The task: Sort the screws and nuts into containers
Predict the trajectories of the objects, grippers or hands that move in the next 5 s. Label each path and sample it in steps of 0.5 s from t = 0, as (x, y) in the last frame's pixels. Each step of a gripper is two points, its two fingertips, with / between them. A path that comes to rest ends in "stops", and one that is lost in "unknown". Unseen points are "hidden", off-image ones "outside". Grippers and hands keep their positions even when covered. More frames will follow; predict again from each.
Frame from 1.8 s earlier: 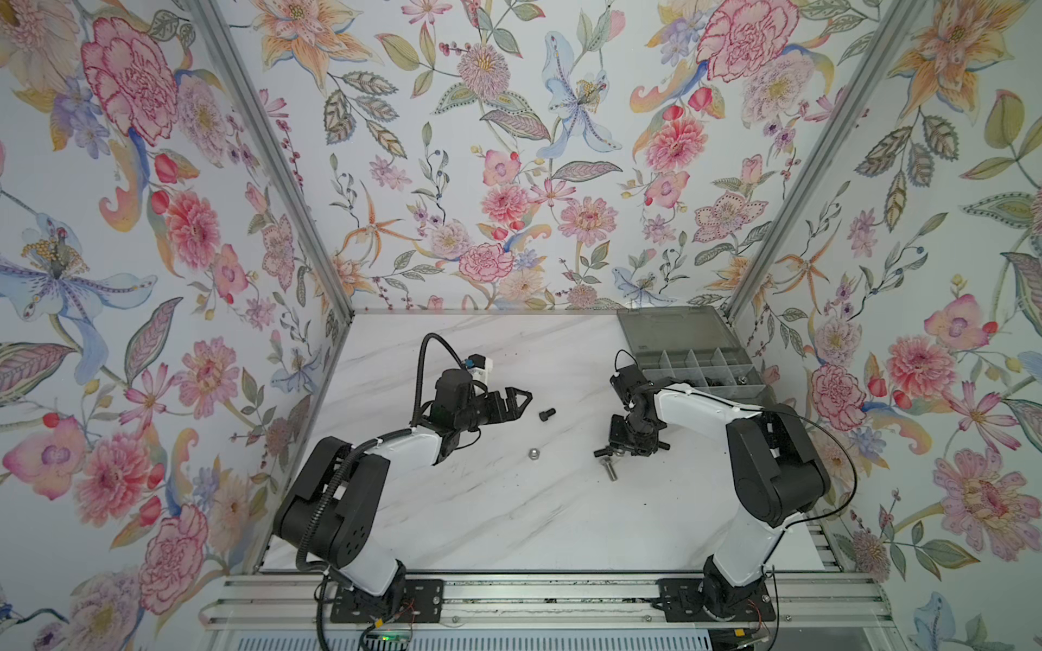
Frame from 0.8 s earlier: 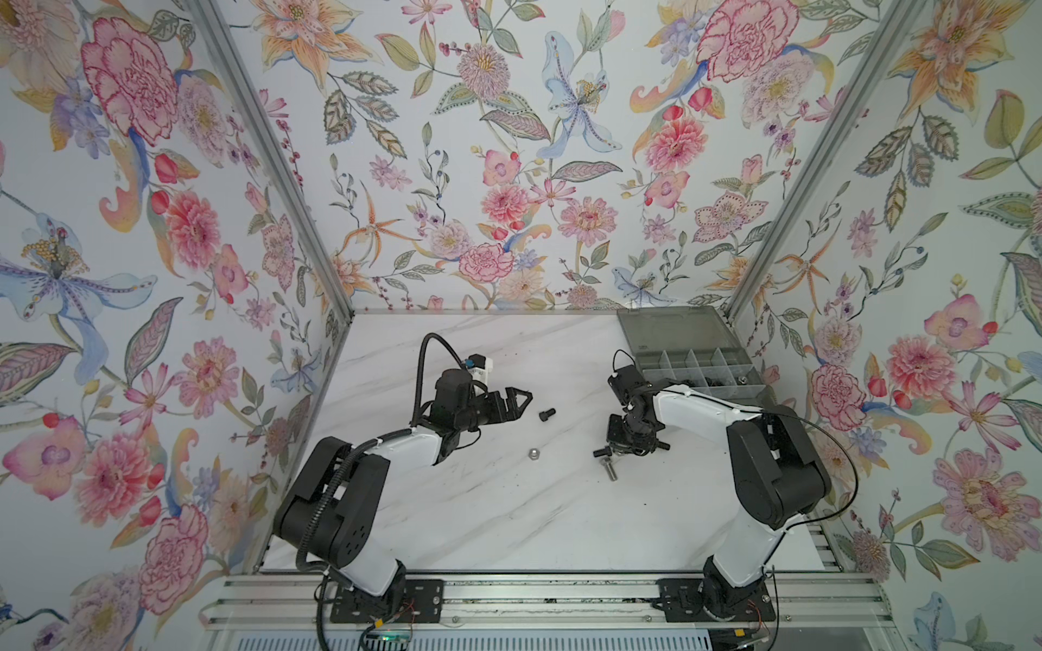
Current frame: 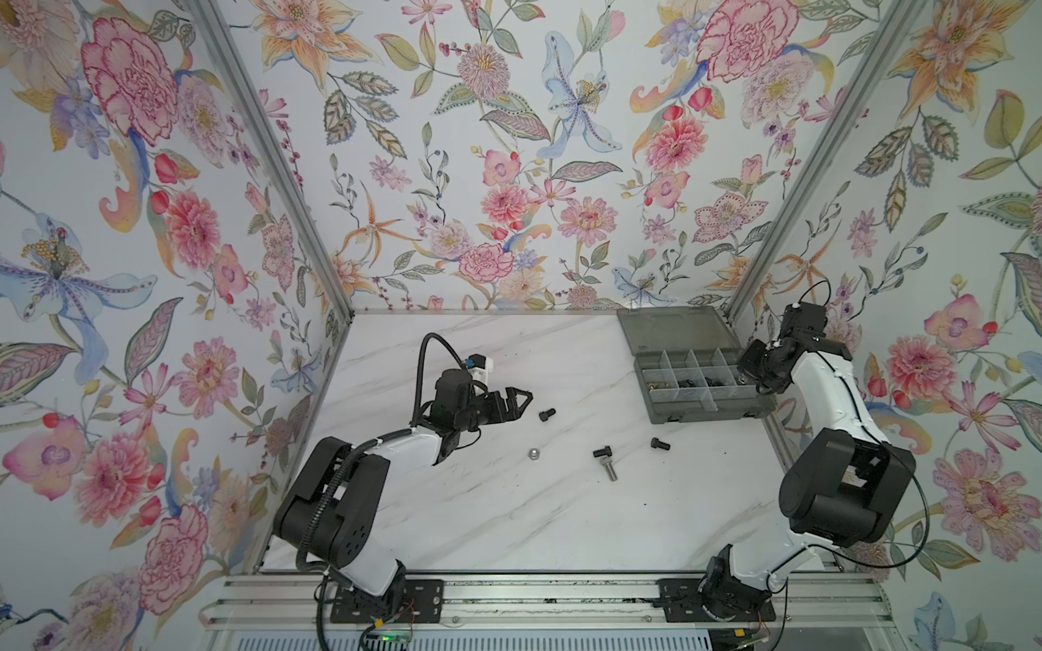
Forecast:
robot's left gripper: (504, 400)/(532, 396) (507, 400)/(534, 396) (510, 396)/(537, 391) (509, 396)/(536, 391) (510, 394)/(537, 388) (510, 393)/(537, 388) (510, 392)/(537, 387) (507, 400)/(534, 395) (501, 403)/(529, 399) (479, 406)/(506, 399) (480, 407)/(507, 400)
robot's right gripper: (743, 369)/(749, 373) (751, 367)/(757, 371) (751, 375)/(757, 379) (751, 375)/(756, 380) (747, 374)/(754, 379) (748, 369)/(758, 376) (742, 374)/(753, 382) (689, 371)/(703, 379) (598, 405)/(613, 405) (547, 425)/(560, 419) (522, 445)/(534, 437)

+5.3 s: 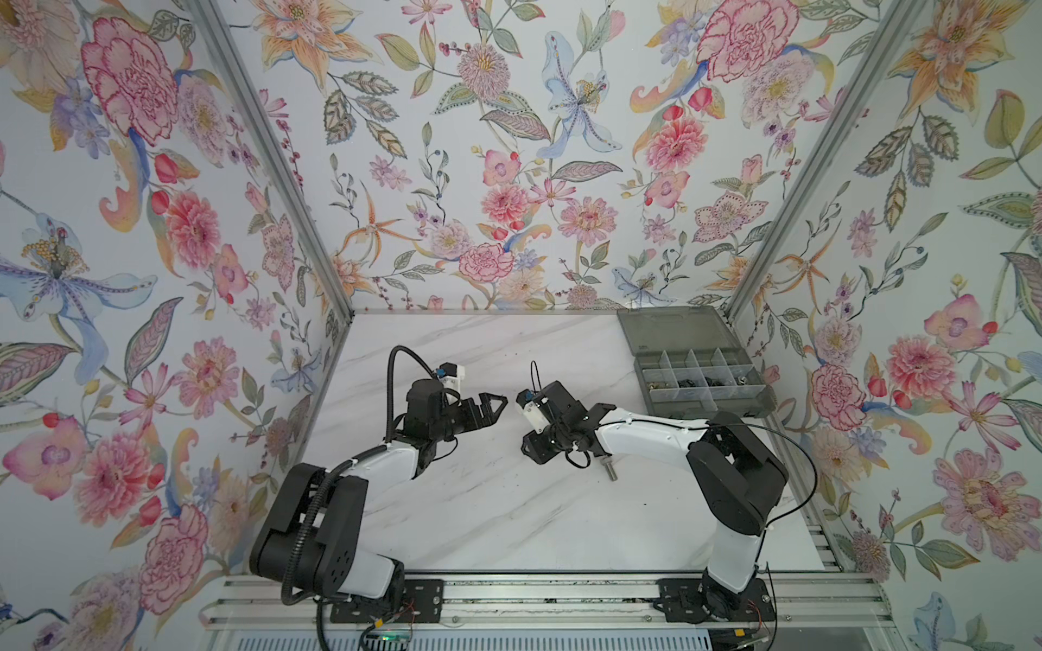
robot's right gripper: (523, 450)/(534, 443) (525, 455)/(536, 447) (527, 460)/(536, 453) (530, 456)/(535, 453) (577, 405)/(582, 404) (683, 348)/(689, 350) (731, 361)/(737, 365) (741, 373)/(747, 376) (743, 371)/(749, 374) (737, 372)/(747, 378) (734, 374)/(747, 382)

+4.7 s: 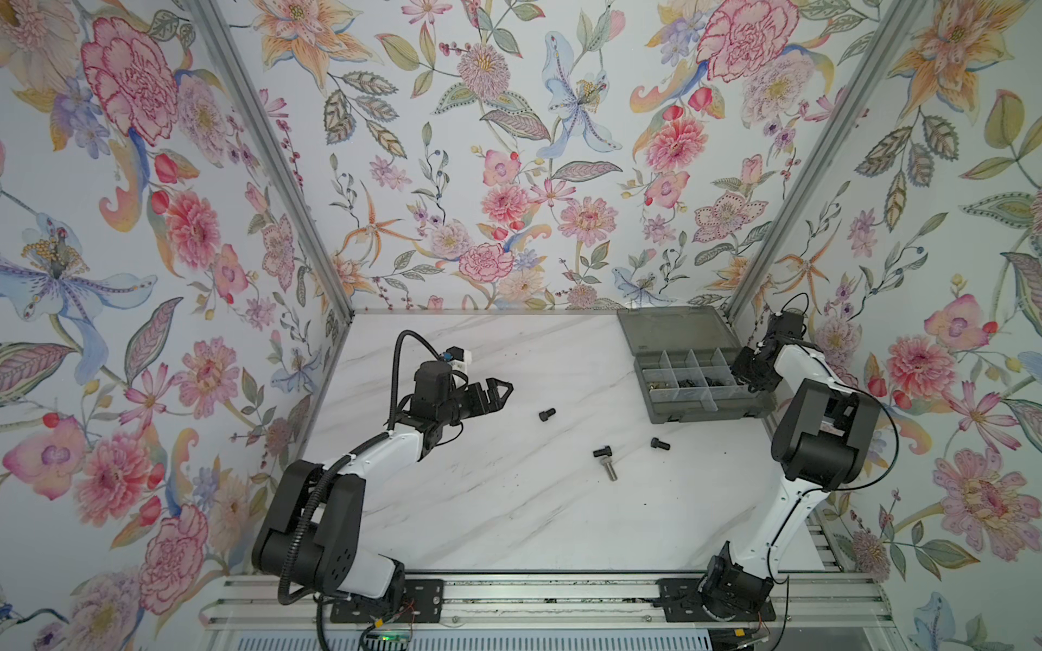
robot's left gripper: (484, 395)/(512, 388) (491, 393)/(521, 387) (498, 401)/(527, 395) (497, 405)/(526, 399) (485, 409)/(514, 402) (497, 398)/(530, 400) (499, 403)/(533, 408) (492, 420)/(521, 416) (492, 414)/(520, 410) stops
robot's right gripper: (736, 372)/(748, 379) (731, 371)/(745, 379) (663, 392)/(680, 398) (604, 429)/(619, 431) (562, 407)/(577, 407) (560, 409)/(575, 410) (564, 405)/(579, 405) (552, 392)/(562, 381) (543, 412)/(547, 400) (542, 421)/(546, 410) (544, 424)/(548, 415)

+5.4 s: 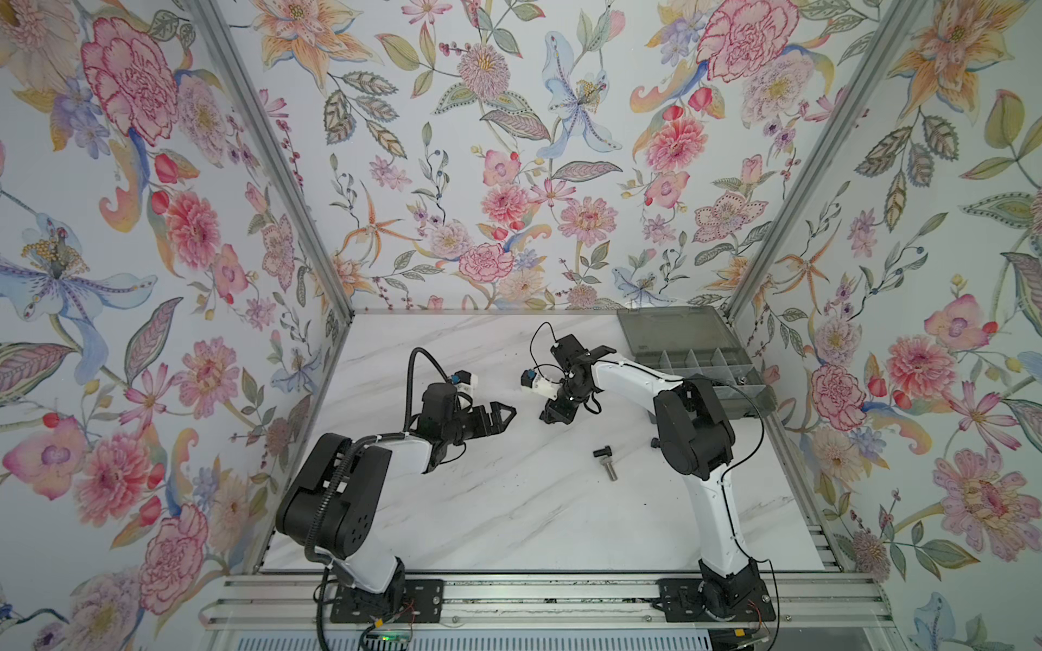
robot's right gripper: (546, 421)/(548, 418) (556, 400)/(558, 398) (633, 372)/(636, 371) (662, 393)/(666, 393) (662, 401)/(666, 401) (657, 403)/(673, 405) (650, 419)/(671, 420) (649, 445)/(672, 446) (646, 443)/(669, 444) (635, 457)/(657, 457) (637, 451)/(657, 451)

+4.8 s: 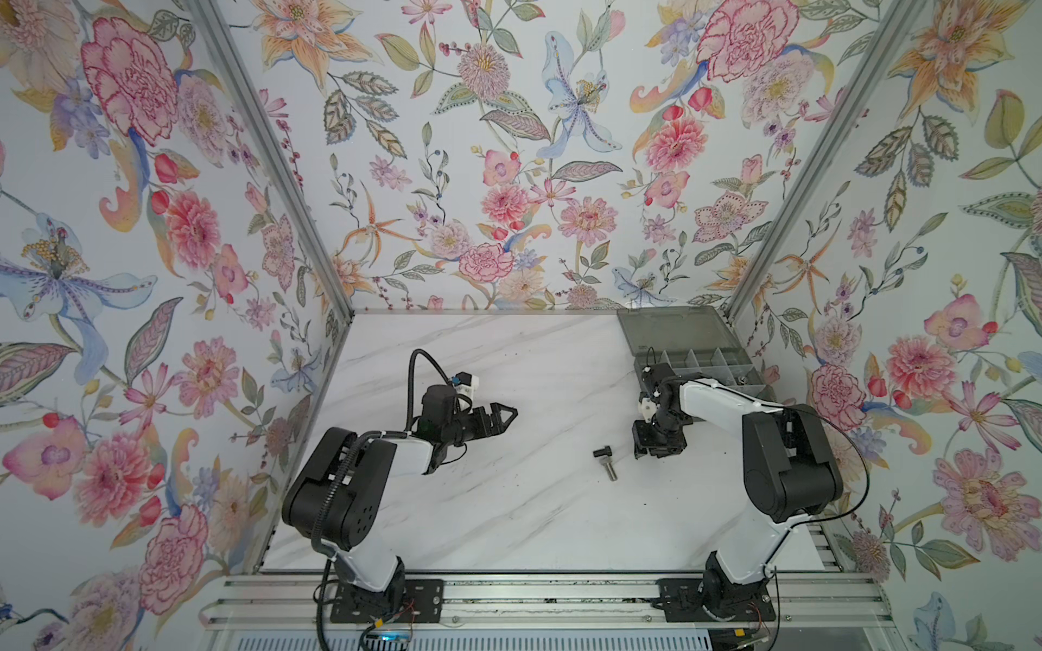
robot's right gripper: (636, 456)/(657, 456) (641, 449)/(654, 449) (640, 448)/(644, 449) (665, 414)/(669, 415) (671, 405)/(676, 407) (664, 401)/(673, 405) (654, 394)/(668, 399) (611, 426)/(627, 425) (600, 446)/(616, 444) (597, 455)/(613, 453) (594, 457)/(609, 454)

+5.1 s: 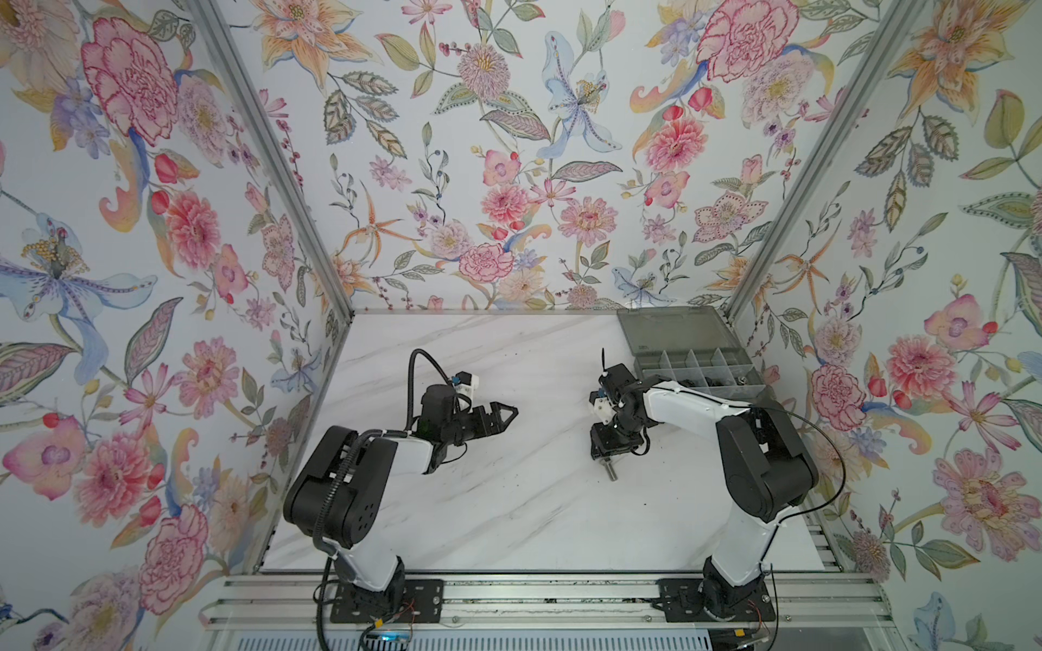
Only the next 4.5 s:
robot's right gripper: (592, 457)/(608, 453) (588, 457)/(603, 450) (593, 452)/(606, 442) (594, 455)/(605, 445) (595, 454)/(602, 449) (604, 442)/(611, 439) (651, 407)/(659, 407) (665, 400)/(674, 401) stops

